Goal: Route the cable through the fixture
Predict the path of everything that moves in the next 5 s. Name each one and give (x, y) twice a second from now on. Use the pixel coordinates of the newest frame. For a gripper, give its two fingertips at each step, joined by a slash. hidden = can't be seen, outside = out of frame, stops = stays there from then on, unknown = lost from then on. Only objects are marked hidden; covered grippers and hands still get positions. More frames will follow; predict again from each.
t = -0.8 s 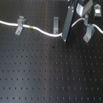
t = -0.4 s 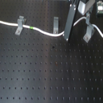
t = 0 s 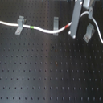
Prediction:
white cable: (56, 32) (58, 29) (59, 27) (57, 29) (58, 25) (57, 27) (56, 28) (54, 29) (54, 29) (53, 29) (52, 28)
robot gripper: (90, 19)/(91, 15) (90, 17)/(90, 14) (89, 15)/(90, 12) (83, 16)/(83, 13) (88, 16)/(89, 12) (86, 16)/(86, 13) (83, 19)/(84, 15) (83, 22)/(84, 19) (83, 24)/(83, 21) (82, 26)/(83, 23) (82, 28)/(82, 24)

